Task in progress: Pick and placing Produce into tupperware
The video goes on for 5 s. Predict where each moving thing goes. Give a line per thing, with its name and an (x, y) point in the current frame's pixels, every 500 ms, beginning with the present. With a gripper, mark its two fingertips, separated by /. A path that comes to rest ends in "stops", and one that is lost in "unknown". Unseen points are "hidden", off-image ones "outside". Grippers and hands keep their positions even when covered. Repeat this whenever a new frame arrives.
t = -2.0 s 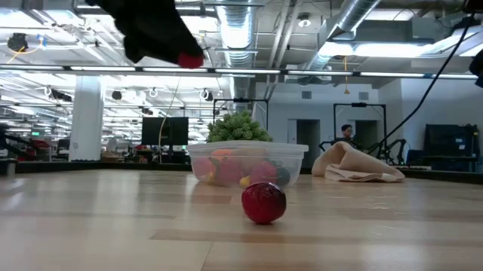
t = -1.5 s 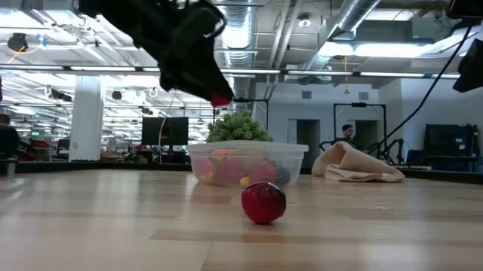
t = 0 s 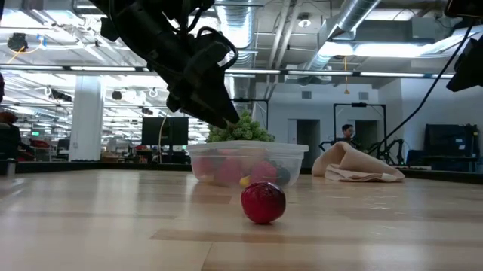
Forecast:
robot's left gripper: (225, 126)/(235, 121) (218, 103)/(223, 83) (149, 74)/(136, 47) (100, 55)/(79, 35) (84, 46)/(59, 24) (72, 39)/(46, 15) (70, 36)/(44, 10) (70, 38)/(44, 15) stops
robot's right gripper: (461, 73)/(452, 86) (423, 57)/(420, 72) outside/(352, 41) (259, 23)/(275, 92) (254, 80)/(278, 123) (277, 145)/(294, 168) (251, 173)/(278, 195) (252, 186)/(276, 200) (261, 214)/(282, 220) (267, 222)/(279, 226) (269, 223)/(279, 227)

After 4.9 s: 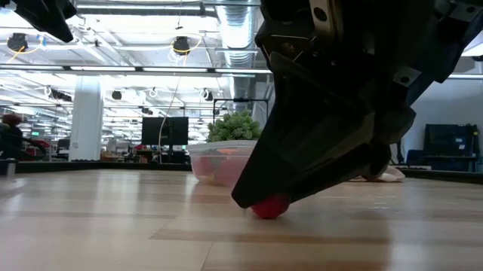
dark red cherry: (269, 200) (269, 200) (271, 195) (272, 190) (244, 131) (228, 81) (241, 63) (270, 61) (282, 77) (269, 94) (261, 105)
robot's left gripper: (69, 39)/(44, 15) (69, 39)/(44, 15) (69, 39)/(44, 15) (70, 38)/(44, 15) (72, 37)/(47, 14) (74, 37)/(49, 14) (74, 37)/(50, 13) (76, 36)/(54, 13) (83, 35)/(64, 14) (89, 33)/(74, 14) (100, 29)/(90, 13)
robot's right gripper: (269, 223)/(279, 227) (271, 224)/(280, 228) (268, 217)/(276, 222) (264, 198)/(272, 202) (227, 130)/(237, 139) (214, 94)/(221, 99) (221, 77)/(226, 80) (262, 53)/(266, 54) (275, 80)/(280, 83) (259, 92)/(263, 98) (253, 104)/(257, 109)

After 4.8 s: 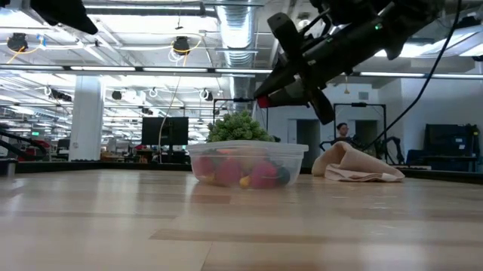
dark red cherry: (264, 100) (256, 112) (249, 131) (247, 165) stops
robot's left gripper: (95, 31)/(83, 13) (103, 28)/(95, 13) (103, 28)/(95, 13) (103, 29)/(95, 14) (86, 34)/(70, 14) (116, 11)/outside outside outside outside outside (129, 2)/outside
robot's right gripper: (255, 98)/(259, 103) (239, 110)/(243, 115) (241, 118)/(245, 123) (237, 113)/(247, 127) (230, 58)/(239, 86) outside/(240, 29) outside outside outside outside outside

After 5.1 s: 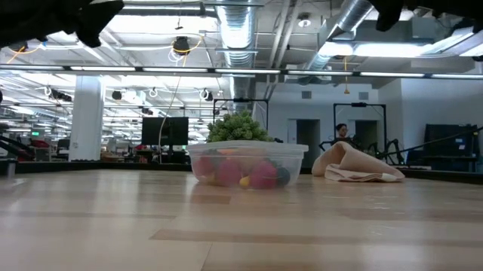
robot's left gripper: (125, 3)/outside outside outside (128, 30)/(120, 18) (130, 36)/(122, 24) (129, 32)/(120, 19) (128, 29)/(117, 13) (128, 28)/(117, 12) (127, 26)/(116, 10) (127, 28)/(116, 12) (130, 46)/(119, 33)
robot's right gripper: outside outside outside outside outside outside outside outside outside/(385, 10) (398, 8)/(380, 30) (390, 55)/(376, 72)

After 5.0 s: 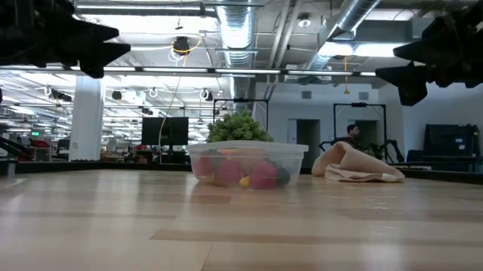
robot's left gripper: (130, 46)/(119, 33) (127, 64)/(113, 52) (126, 64)/(109, 54) stops

